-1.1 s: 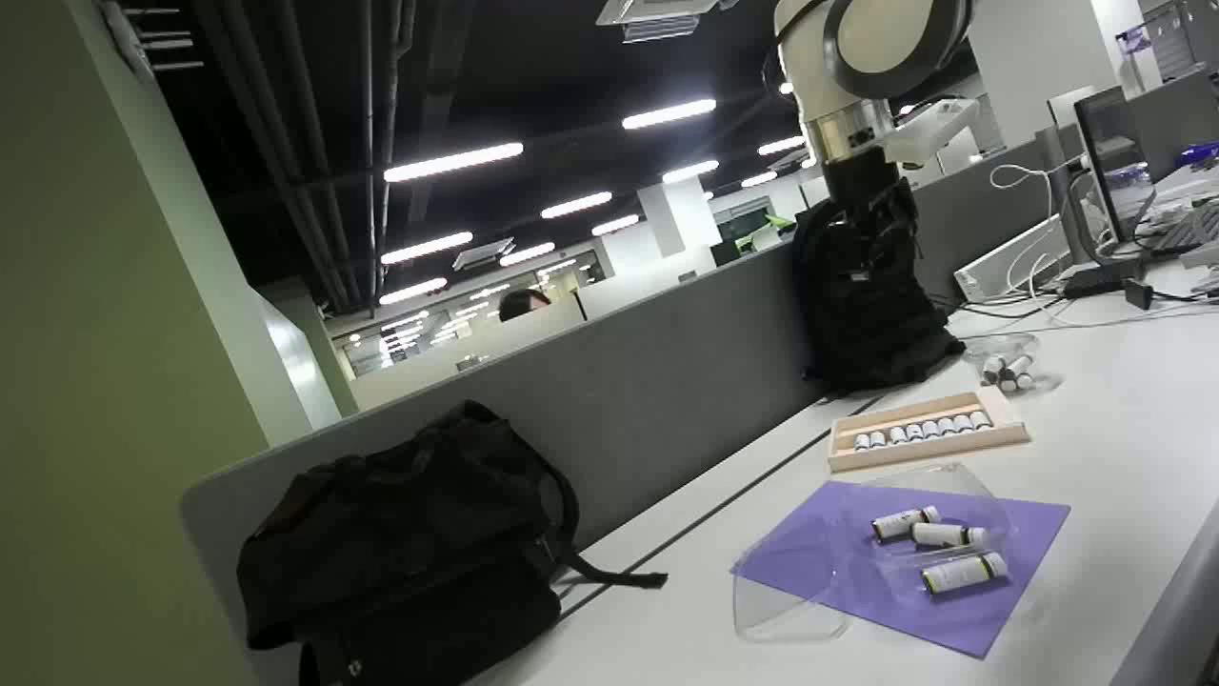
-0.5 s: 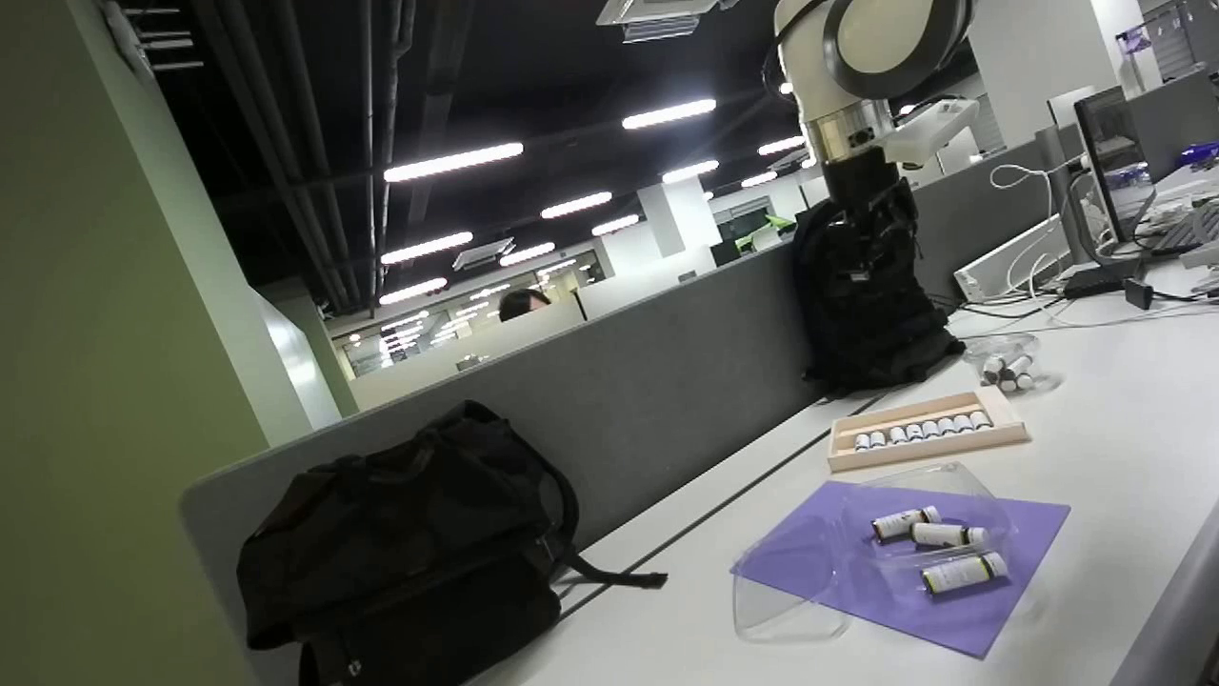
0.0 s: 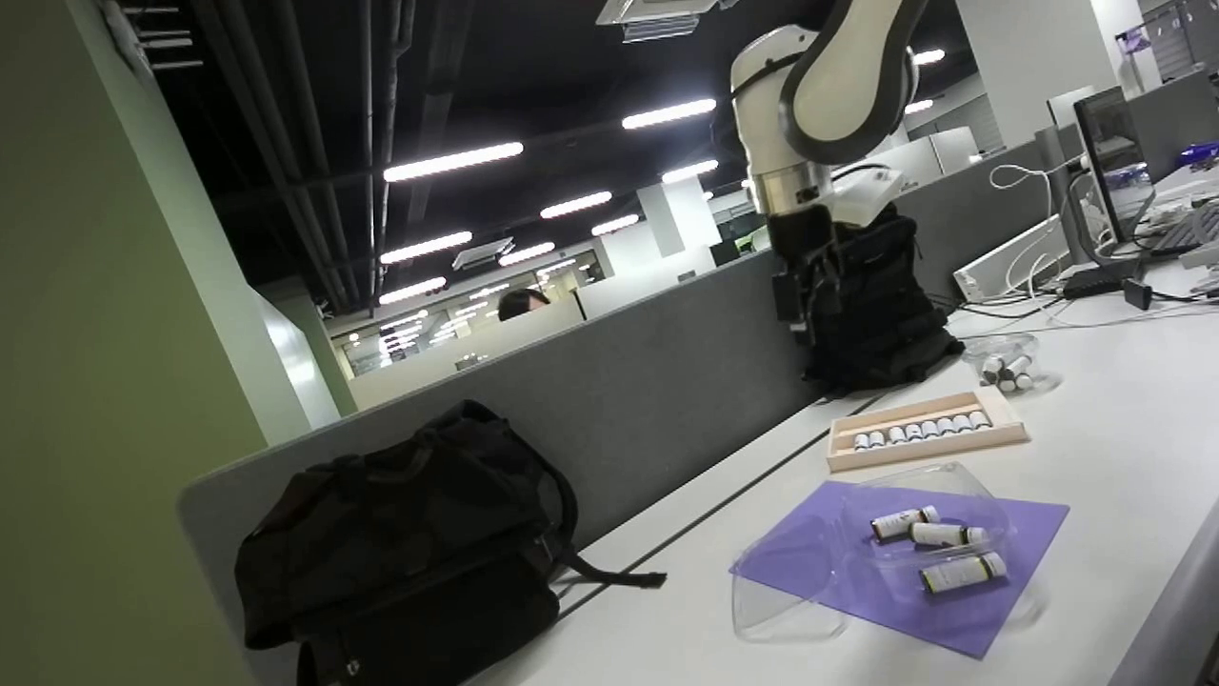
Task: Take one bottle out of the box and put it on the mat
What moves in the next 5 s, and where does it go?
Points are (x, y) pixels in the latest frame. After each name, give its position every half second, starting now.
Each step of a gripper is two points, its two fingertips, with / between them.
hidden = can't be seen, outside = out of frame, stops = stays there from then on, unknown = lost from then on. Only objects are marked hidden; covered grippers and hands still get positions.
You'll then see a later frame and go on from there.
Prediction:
small white-labelled bottle: (949, 535) (949, 535) (949, 535) (949, 535) (947, 533) (939, 527) (931, 531) (948, 544) (947, 562) stops
white bottle with yellow stripe: (964, 572) (964, 572) (964, 572) (964, 572) (961, 565) (949, 542) (940, 538) (952, 564) (972, 585) stops
gripper: (829, 312)/(807, 342) (823, 422)/(808, 452) (887, 461)/(878, 491) (905, 470)/(897, 497) (907, 473)/(899, 501) (928, 513)/(925, 544) (925, 515)/(924, 532) (927, 515)/(925, 540) (950, 538)/(950, 567) (963, 551)/(962, 568) (963, 548)/(962, 562)

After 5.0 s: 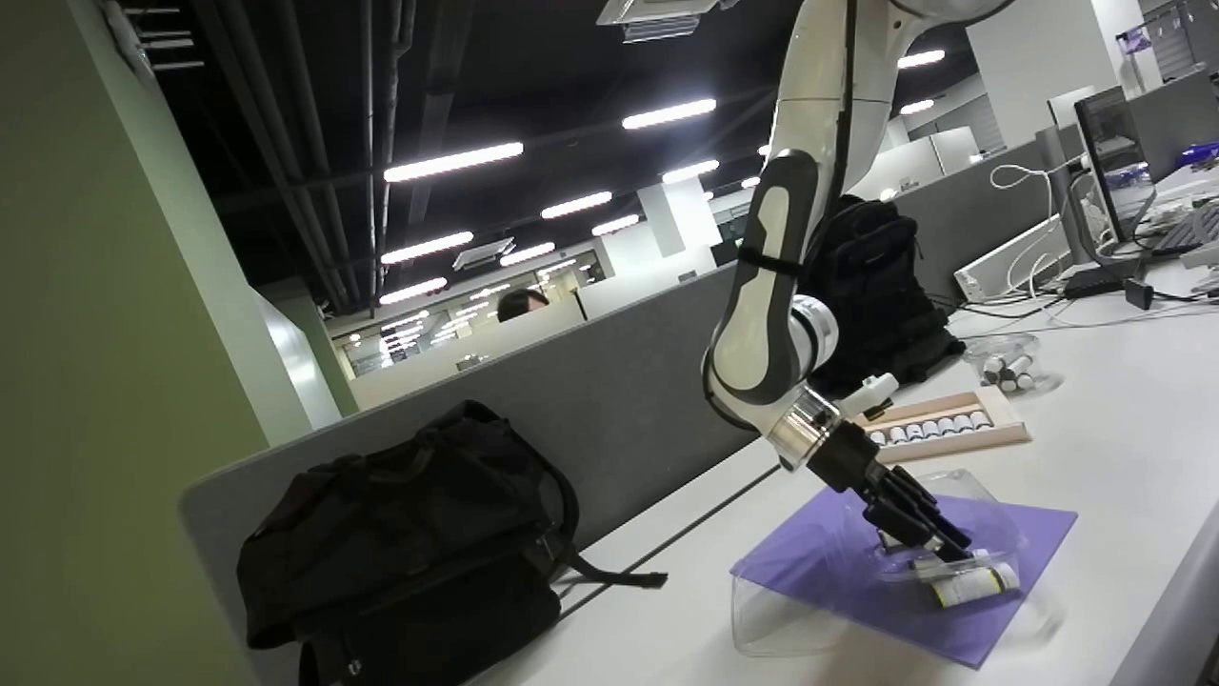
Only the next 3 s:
small white-labelled bottle: (950, 562) (947, 555) (933, 544) (883, 494) (837, 446) (825, 452) (813, 458)
gripper: (963, 548)/(962, 562) (966, 545)/(965, 566) (965, 551)/(964, 561) (903, 487)/(900, 495) (852, 438)/(847, 446) (845, 435)/(839, 443) (832, 456)/(825, 463)

